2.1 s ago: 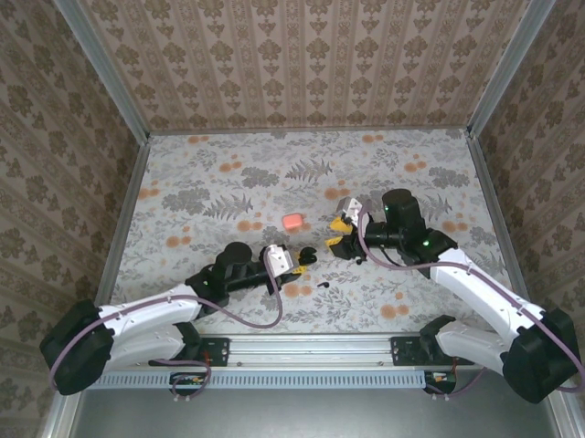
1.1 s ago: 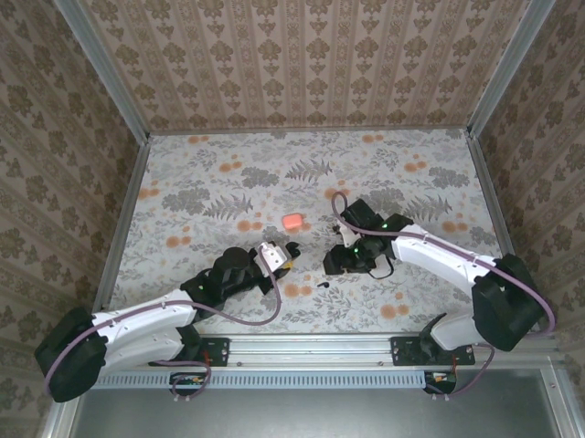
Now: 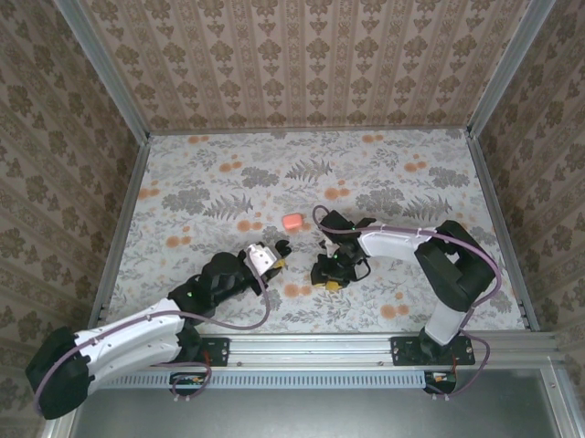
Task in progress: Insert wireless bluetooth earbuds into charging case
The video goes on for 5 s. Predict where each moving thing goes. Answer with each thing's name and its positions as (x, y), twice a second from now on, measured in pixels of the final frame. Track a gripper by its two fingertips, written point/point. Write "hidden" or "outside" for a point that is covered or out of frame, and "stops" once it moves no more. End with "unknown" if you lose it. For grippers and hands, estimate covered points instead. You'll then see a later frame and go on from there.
black charging case: (282, 249) (279, 250) (278, 250) (278, 250) (277, 250) (276, 250) (276, 250) (285, 257) (293, 260) (300, 254) (306, 249)
robot's left gripper: (281, 254)/(283, 258) (277, 255)/(281, 259) (277, 255)/(280, 259) (276, 255)/(279, 259) (276, 255)/(279, 259) (275, 255)/(278, 259) (274, 256)/(278, 259) (282, 265)/(285, 269) (296, 264)/(299, 267) (305, 258)/(308, 262) (308, 255)/(311, 258)
robot's right gripper: (315, 285)/(326, 286) (303, 267)/(314, 268) (312, 275)/(323, 275) (312, 280)/(322, 280) (310, 278)/(318, 278) (308, 278)/(317, 277) (310, 277)/(317, 277) (314, 269)/(319, 269) (314, 256)/(319, 256) (314, 247)/(319, 247) (314, 242)/(319, 242)

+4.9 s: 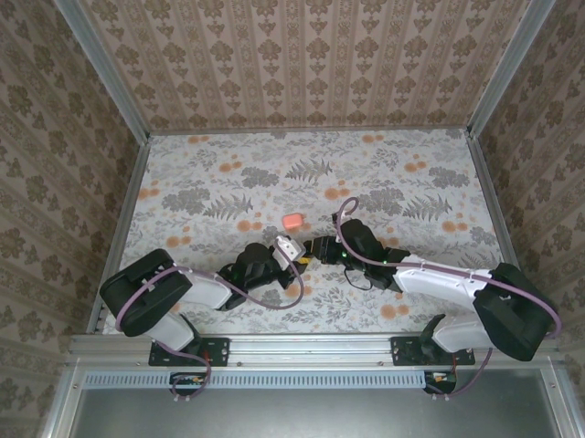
black charging case: (306, 249) (306, 247) (306, 244) (305, 241) (305, 240) (305, 239) (305, 238) stops
robot's left gripper: (308, 255)/(311, 258) (309, 253)/(312, 256) (309, 250)/(311, 254) (308, 246)/(310, 250) (308, 245)/(310, 249) (307, 244)/(310, 248) (306, 243)/(309, 247) stops

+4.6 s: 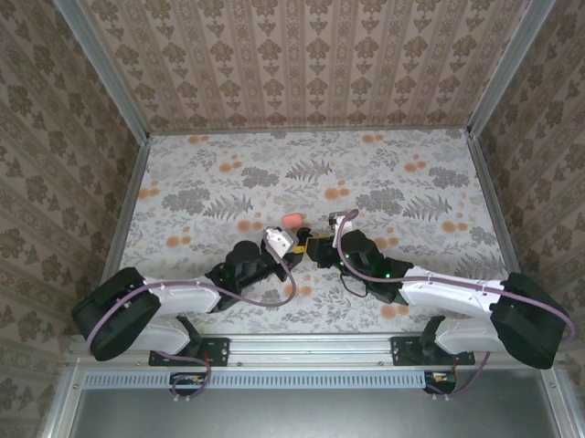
black charging case: (303, 236) (303, 235) (304, 235) (311, 244) stops
robot's left gripper: (304, 242)/(307, 246) (304, 240)/(307, 244) (306, 241)/(309, 245) (312, 251)/(314, 255) (312, 251)/(314, 256) (311, 250)/(313, 254) stops
robot's right gripper: (308, 238)/(314, 237) (306, 239)/(321, 235) (314, 234)/(329, 223) (323, 251)/(330, 233) (323, 257)/(325, 243) (321, 252)/(322, 245) (323, 251)/(324, 242) (319, 254)/(321, 246) (316, 255)/(317, 249) (314, 251)/(315, 247) (311, 250)/(312, 246)

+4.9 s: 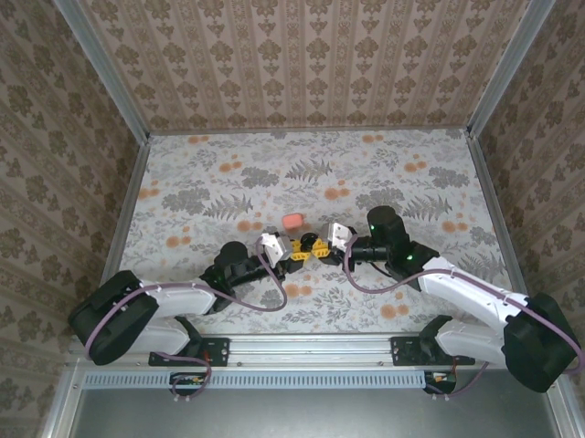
black charging case: (309, 242) (308, 242) (307, 242) (306, 243) (302, 247) (296, 247) stops
robot's left gripper: (309, 248)/(311, 253) (307, 247)/(309, 251) (307, 248)/(309, 253) (307, 248)/(309, 253) (302, 252)/(304, 257) (296, 252)/(298, 257) stops
robot's right gripper: (312, 251)/(312, 247) (309, 250)/(309, 246) (306, 250)/(306, 246) (318, 245)/(319, 240) (340, 244)/(345, 236) (354, 256)/(360, 245) (357, 258)/(363, 247) (359, 257)/(364, 246) (368, 267)/(369, 253) (366, 264)/(367, 250) (365, 263)/(366, 249)

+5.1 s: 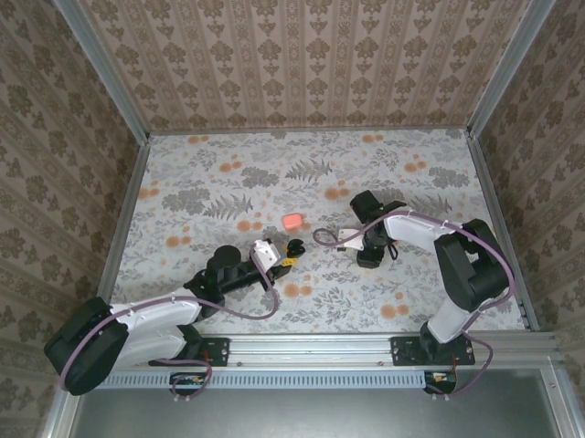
black charging case: (295, 248) (294, 247) (294, 247) (294, 247) (294, 247) (294, 247) (295, 247) (299, 249) (307, 247) (315, 239) (318, 232)
black earbud: hidden (359, 257) (359, 257) (359, 257) hidden hidden hidden hidden hidden hidden (331, 224)
robot's left gripper: (294, 253)/(296, 258) (294, 253)/(296, 257) (294, 253)/(296, 257) (293, 253)/(296, 257) (294, 253)/(296, 257) (294, 253)/(296, 257) (294, 252)/(297, 256) (297, 256)/(299, 260) (307, 254)/(309, 258) (316, 243)/(319, 247) (320, 240)/(322, 243)
robot's right gripper: (365, 261)/(366, 248) (362, 250)/(365, 238) (363, 244)/(367, 234) (359, 248)/(363, 238) (358, 259)/(361, 250) (358, 260)/(360, 252) (357, 256)/(358, 253) (354, 251)/(355, 247) (344, 244)/(346, 240) (339, 232)/(341, 228) (333, 224)/(335, 220)

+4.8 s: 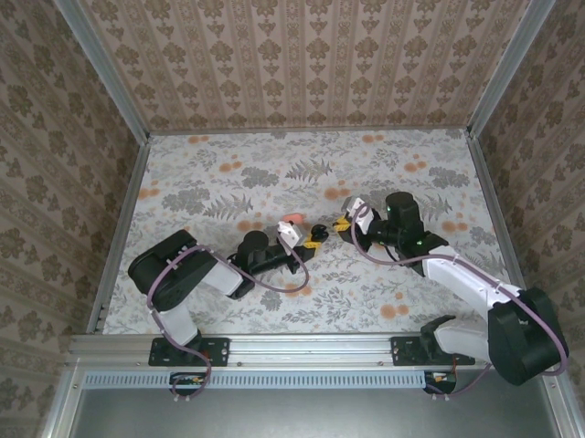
black charging case: (318, 234) (319, 231) (319, 229) (318, 228) (318, 228) (317, 228) (317, 227) (316, 225) stops
black earbud: (334, 224) (327, 223) (323, 223) (321, 223) (320, 225) (321, 225) (321, 224) hidden hidden hidden hidden
robot's left gripper: (319, 240)/(321, 243) (320, 237)/(322, 241) (320, 235)/(322, 239) (321, 233)/(323, 237) (320, 233)/(322, 237) (319, 234)/(321, 238) (319, 234)/(321, 237) (319, 231)/(321, 235) stops
robot's right gripper: (336, 226)/(338, 221) (329, 222)/(331, 218) (325, 224)/(327, 220) (323, 226)/(325, 222) (322, 228)/(324, 224) (322, 232)/(324, 226) (323, 234)/(326, 223) (326, 232)/(331, 215) (335, 227)/(344, 219) (329, 231)/(338, 229) (320, 228)/(328, 226)

